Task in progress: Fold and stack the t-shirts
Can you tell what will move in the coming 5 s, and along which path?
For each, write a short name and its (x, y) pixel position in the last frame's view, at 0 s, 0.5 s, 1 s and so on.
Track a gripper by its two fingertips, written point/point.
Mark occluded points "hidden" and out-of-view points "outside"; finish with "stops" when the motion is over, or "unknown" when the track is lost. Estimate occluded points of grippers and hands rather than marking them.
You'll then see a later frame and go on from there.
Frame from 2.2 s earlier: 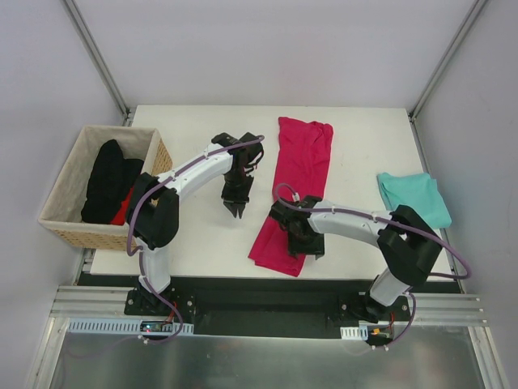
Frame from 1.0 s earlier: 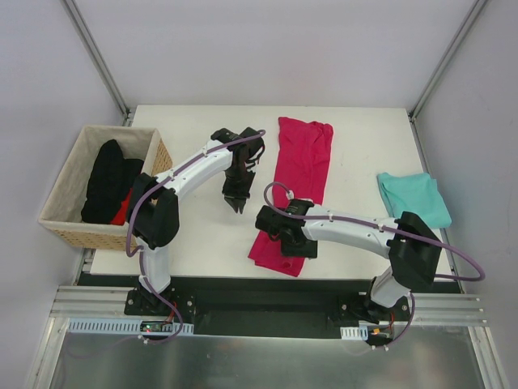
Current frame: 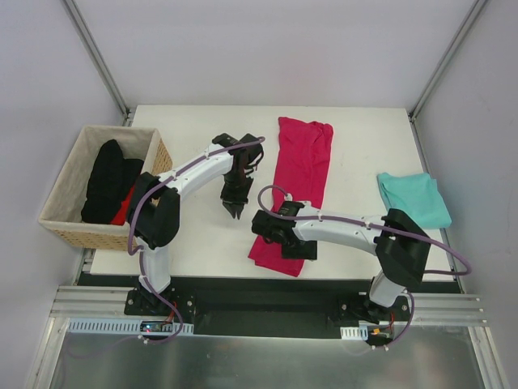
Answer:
robot's left gripper: (236, 217)/(239, 217) (235, 218)/(238, 219) (235, 218)/(238, 219) (232, 222)/(234, 222) (231, 222)/(234, 223) (233, 224)/(236, 224) (237, 249)/(242, 250) (245, 251)/(253, 253) (248, 254)/(256, 256) (247, 256)/(255, 258) (247, 258)/(254, 259)
robot's right gripper: (297, 258)/(312, 258) (292, 263)/(307, 264) (293, 269)/(307, 270) (291, 270)/(300, 271) (291, 271)/(295, 272) stops

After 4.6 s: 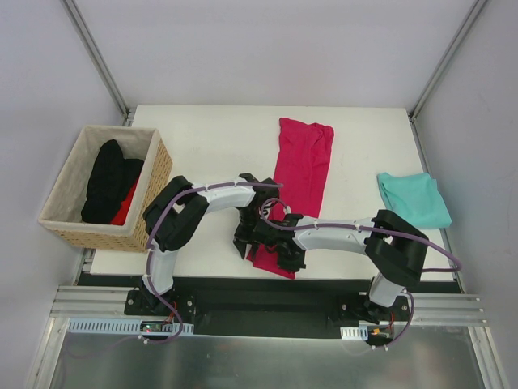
magenta t-shirt: (295, 198) (295, 198) (295, 198) (295, 197) (296, 195) (298, 187) (299, 178) (300, 172) (300, 172) (302, 170) (304, 167)
robot's left gripper: (246, 258)/(253, 260) (249, 259)/(253, 260) (252, 262)/(253, 262) (255, 256)/(255, 256) (254, 253)/(255, 253) (263, 232)/(264, 232) (266, 199)/(266, 199) (269, 183)/(269, 183) (269, 181)/(270, 181) (271, 180)/(272, 180) (268, 176)/(271, 176)
robot's right gripper: (292, 272)/(293, 272) (292, 272)/(292, 272) (292, 271)/(292, 271) (295, 273)/(295, 273) (298, 264)/(298, 264) (303, 245)/(304, 245) (311, 217)/(312, 217) (315, 195)/(316, 195) (317, 187)/(317, 187) (318, 180)/(318, 180) (321, 172)/(321, 172)

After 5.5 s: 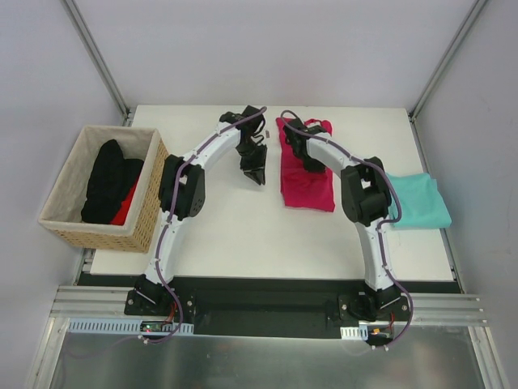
robot's left gripper: (262, 183)/(265, 183) (258, 187)/(260, 187) (258, 182)/(260, 182) (257, 180)/(260, 180) (257, 173)/(259, 173) (250, 172)/(253, 171) (249, 169)/(251, 169) (248, 169)/(251, 168) (238, 151)/(247, 150) (232, 143)/(243, 142) (229, 142)/(240, 141)
robot's right gripper: (324, 171)/(325, 171) (327, 155)/(331, 154) (333, 150)/(333, 150) (325, 164)/(325, 164) (322, 175)/(322, 175) (318, 169)/(318, 169) (322, 164)/(322, 164) (335, 154)/(335, 154) (324, 177)/(329, 176) (320, 174)/(323, 173) (317, 181)/(317, 181)

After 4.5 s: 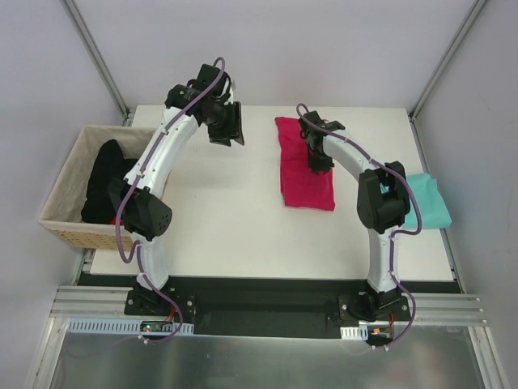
magenta t-shirt: (306, 165) (303, 170) (300, 175) (296, 182) (290, 192) (286, 208) (285, 211) (285, 211) (286, 210) (288, 206) (288, 204)
robot's left gripper: (232, 143)/(243, 142) (229, 142)/(240, 141) (228, 150)/(238, 149) (227, 153)/(237, 152) (227, 157)/(237, 156) (229, 159)/(239, 158) (230, 157)/(240, 157) (223, 153)/(233, 153) (223, 143)/(233, 142) stops
robot's right gripper: (320, 174)/(323, 173) (317, 181)/(317, 181) (313, 189)/(314, 189) (297, 206)/(297, 206) (292, 218)/(292, 218) (285, 237)/(288, 236) (297, 173)/(299, 172) (306, 175)/(306, 175) (308, 175)/(308, 175) (307, 168)/(309, 168) (313, 151)/(318, 151)

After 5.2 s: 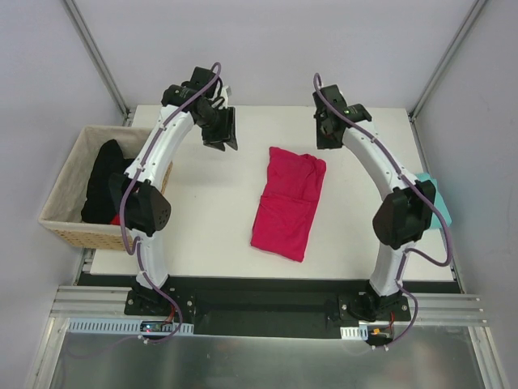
robot's left gripper: (226, 148)/(236, 147) (225, 180)/(235, 179) (235, 201)/(247, 202) (235, 211)/(246, 212) (234, 209)/(245, 210) (229, 205)/(240, 206) (227, 191)/(238, 192) (227, 187)/(238, 188) (226, 183)/(237, 183) stops
robot's right gripper: (324, 148)/(329, 147) (314, 196)/(322, 196) (303, 217)/(312, 216) (300, 232)/(309, 230) (292, 204)/(299, 203) (292, 177)/(299, 176) (303, 167)/(310, 166) (311, 169)/(312, 169) (305, 169)/(307, 169) (295, 169)/(298, 168) (291, 168)/(302, 166)

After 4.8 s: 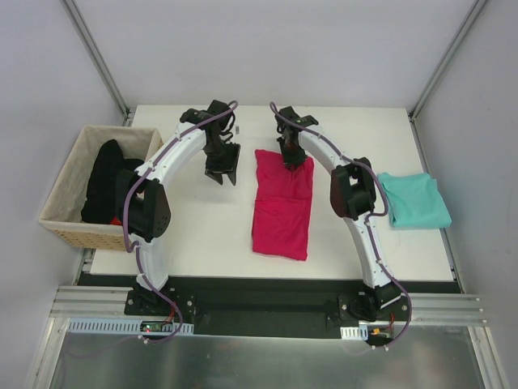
robot's left gripper: (224, 183)/(235, 183) (225, 183)/(237, 183) (235, 196)/(246, 194) (238, 224)/(250, 224) (238, 241)/(250, 242) (246, 247)/(259, 248) (249, 247)/(261, 248) (249, 249)/(260, 250) (250, 252)/(260, 253) (253, 252)/(259, 252) (256, 253)/(257, 253)
robot's right gripper: (290, 169)/(295, 168) (305, 155)/(318, 153) (319, 191)/(331, 191) (305, 230)/(316, 230) (302, 250)/(313, 249) (302, 253)/(312, 253) (305, 257)/(316, 257) stops

